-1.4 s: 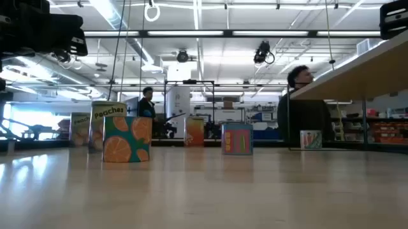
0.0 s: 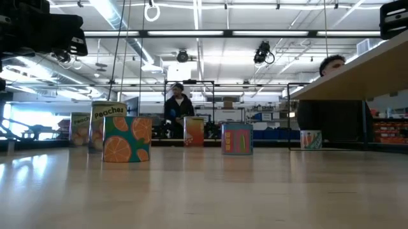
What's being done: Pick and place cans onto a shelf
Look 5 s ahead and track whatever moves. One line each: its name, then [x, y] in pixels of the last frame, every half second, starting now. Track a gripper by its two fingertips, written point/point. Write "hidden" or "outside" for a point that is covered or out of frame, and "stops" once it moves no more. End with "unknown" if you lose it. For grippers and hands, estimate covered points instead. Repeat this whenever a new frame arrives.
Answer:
robot's left gripper: [82, 23]/[80, 22] [83, 23]/[80, 22] [82, 12]/[80, 11] [106, 32]/[106, 31] [108, 35]/[107, 34] [108, 37]/[108, 36] [108, 37]/[108, 36] [109, 38]/[108, 37] [109, 42]/[109, 41] [108, 52]/[108, 51] [105, 56]/[106, 55]
robot's right gripper: outside outside outside outside outside outside outside outside [267, 14]/[280, 14] [280, 73]/[293, 75] [289, 115]/[311, 115]

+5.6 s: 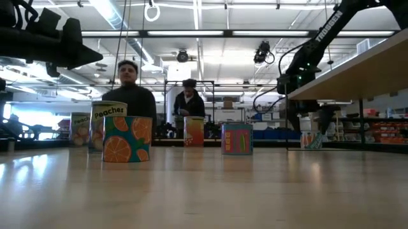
carrot can: [311, 140] [312, 140] [296, 114] [291, 60] [318, 70] [313, 77] [312, 76] [310, 75] [310, 75] [316, 74] [316, 74]
robot's left gripper: [102, 59]/[103, 58] [102, 59]/[103, 58] [100, 60]/[101, 60] [100, 60]/[101, 60] [100, 59]/[101, 58] [101, 41]/[102, 40] [104, 35]/[105, 34] [102, 25]/[102, 23] [101, 24]/[102, 23] [101, 24]/[102, 23] [103, 21]/[103, 20]
robot's right gripper: [301, 136]/[326, 134] [305, 139]/[325, 137] [286, 111]/[304, 111] [286, 44]/[307, 48] [308, 75]/[332, 72] [303, 78]/[329, 76] [309, 73]/[337, 70] [295, 41]/[322, 46] [264, 59]/[288, 66] [259, 58]/[280, 68] [203, 48]/[213, 64]

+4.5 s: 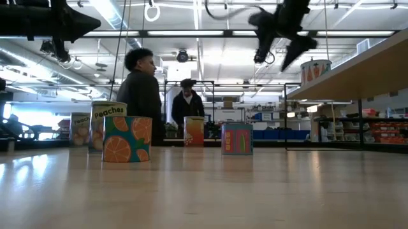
blue and pink can: [237, 139] [237, 139] [237, 139] [239, 129] [246, 79] [285, 59] [347, 58] hidden hidden hidden hidden
robot's left gripper: [101, 24]/[102, 23] [103, 21]/[103, 20] [106, 31]/[106, 30] stops
robot's right gripper: [259, 58]/[280, 68] [203, 48]/[213, 64] [225, 112]/[228, 113] [233, 138]/[233, 139] [224, 88]/[233, 99] [284, 29]/[301, 41] [342, 45]/[357, 49] [355, 70]/[368, 71] [350, 71]/[366, 72] [349, 70]/[366, 70] [299, 25]/[312, 36]

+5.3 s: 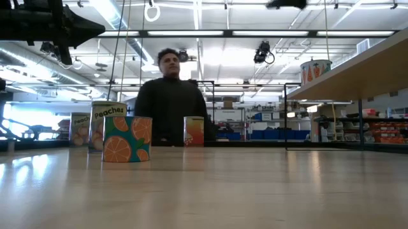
peaches can: [108, 127] [108, 127] [108, 127] [108, 127] [118, 128] [168, 128] [197, 128] [197, 128] [197, 128] [197, 128] [212, 77]
robot's left gripper: [106, 30]/[106, 29] [105, 27]/[105, 25] [110, 42]/[110, 41] [91, 84]/[86, 73] [86, 110]/[83, 112] [166, 108]/[165, 112] [173, 74]/[175, 74] [146, 62]/[149, 59] [145, 62]/[149, 59] [146, 61]/[150, 58] [151, 57]/[156, 51]
robot's right gripper: outside/[263, 2] outside outside outside outside outside [207, 10]/[211, 29] [191, 63]/[199, 77] [185, 95]/[197, 103] [185, 109]/[197, 116] [186, 98]/[195, 106]

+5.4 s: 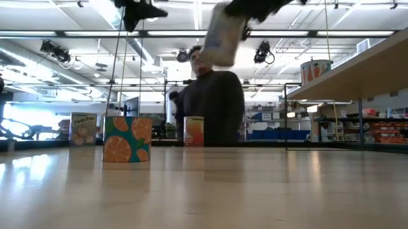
peaches can: [223, 35] [325, 5] [349, 26] [347, 34] [345, 42] [344, 48] stops
robot's left gripper: [168, 15]/outside outside outside outside outside [176, 10]/outside [114, 77]/[126, 75] [64, 90]/[92, 92] [71, 103]/[97, 104] [80, 107]/[104, 108] [83, 102]/[106, 102]
robot's right gripper: [227, 5]/[219, 28] outside outside/[328, 16] [370, 8]/[327, 28] [366, 19]/[324, 38] outside/[312, 5] outside outside outside outside outside

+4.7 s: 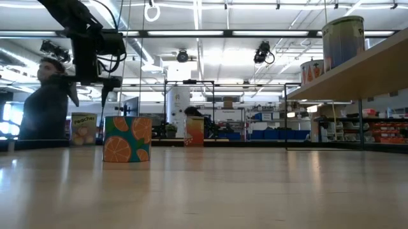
peaches can: [83, 130] [83, 130] [83, 130] [85, 129] [90, 128] [92, 129] [87, 135] [85, 135] [80, 135] [75, 135] [73, 135]
robot's left gripper: [78, 106]/[103, 107] [82, 101]/[102, 101] [68, 103]/[94, 103] [69, 118]/[96, 117] [78, 118]/[103, 116] [93, 118]/[113, 118] [105, 114]/[103, 112] [103, 125]/[85, 127] [103, 134]/[82, 138] [96, 120]/[71, 119] [88, 135]/[58, 131]

